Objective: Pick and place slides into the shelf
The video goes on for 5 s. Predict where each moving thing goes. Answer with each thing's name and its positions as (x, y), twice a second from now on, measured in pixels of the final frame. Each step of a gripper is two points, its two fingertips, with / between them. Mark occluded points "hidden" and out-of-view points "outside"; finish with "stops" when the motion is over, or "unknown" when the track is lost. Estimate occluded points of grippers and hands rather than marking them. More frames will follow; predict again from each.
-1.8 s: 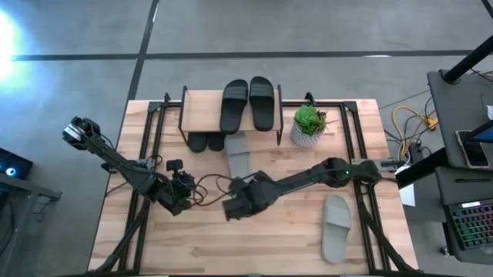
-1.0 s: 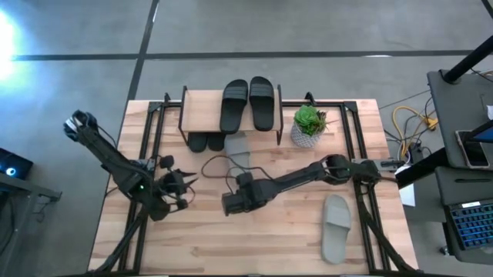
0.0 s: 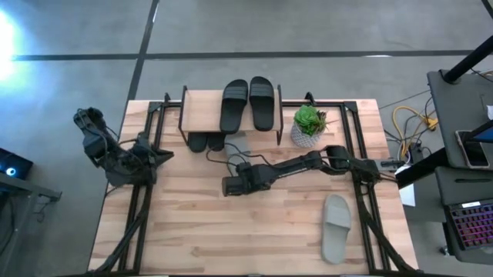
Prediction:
light gray slide sandal: (238, 155) (239, 151) (239, 145) (240, 138) (241, 134) stops
robot's left gripper: (174, 154)/(174, 155) (173, 152)/(173, 153) (175, 155)/(176, 156) (176, 155)/(176, 156) (176, 155)/(176, 156) (176, 155)/(176, 156) (176, 156)/(176, 157) (176, 156)/(177, 157) (177, 158)/(178, 159) (180, 161)/(180, 162) (183, 169)/(183, 170)
robot's right gripper: (241, 186)/(241, 186) (238, 179)/(238, 179) (244, 188)/(244, 188) (244, 174)/(244, 174) (242, 161)/(243, 161) (234, 158)/(235, 158) (241, 155)/(241, 155) (234, 165)/(234, 165) (238, 180)/(238, 180) (288, 229)/(288, 229) (309, 243)/(310, 243)

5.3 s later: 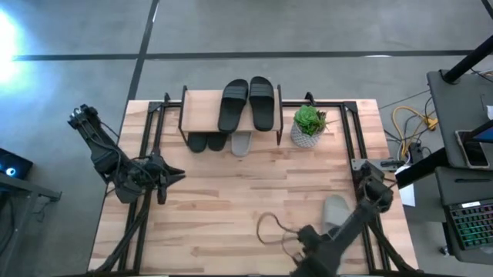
light gray slide sandal: (336, 229) (336, 229) (336, 229) (336, 227) (335, 225) (334, 222) (330, 216) (302, 203) (268, 187) (262, 176) (257, 165)
robot's left gripper: (185, 173)/(186, 176) (190, 176)/(191, 180) (195, 178)/(196, 181) (195, 174)/(197, 177) stops
robot's right gripper: (317, 247)/(323, 243) (334, 237)/(341, 231) (341, 228)/(348, 222) (336, 232)/(341, 225) (337, 228)/(341, 220) (335, 222)/(339, 214) (333, 208)/(336, 202) (303, 189)/(303, 189) (260, 169)/(260, 169) (258, 157)/(258, 157) (257, 157)/(258, 156)

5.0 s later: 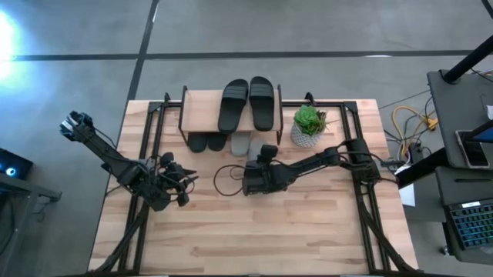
light gray slide sandal: (257, 165) (259, 165) (260, 165) (260, 165) (261, 161) (264, 146) (266, 134) stops
robot's left gripper: (196, 172)/(198, 176) (196, 172)/(198, 176) (196, 172)/(198, 176) (196, 172)/(198, 176) (196, 172)/(198, 176) (196, 172)/(198, 175) (196, 172)/(197, 175) (196, 174)/(197, 177) (197, 174)/(199, 178) (210, 191)/(208, 196) (209, 161)/(208, 166)
robot's right gripper: (257, 157)/(258, 156) (258, 170)/(259, 162) (253, 198)/(255, 194) (253, 204)/(253, 204) (253, 196)/(253, 196) (260, 167)/(260, 167) (264, 155)/(264, 155) (262, 158)/(262, 158) (250, 194)/(250, 194) (234, 217)/(234, 217) (246, 193)/(246, 193)

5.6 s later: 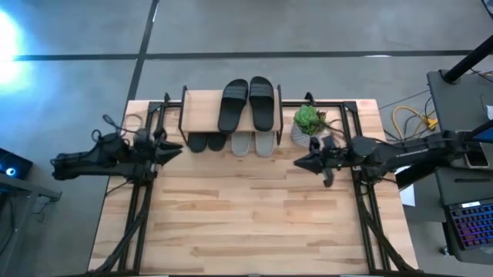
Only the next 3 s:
robot's right gripper: (292, 164)/(292, 164) (316, 157)/(316, 157) (319, 162)/(319, 162) (313, 167)/(313, 167) stops

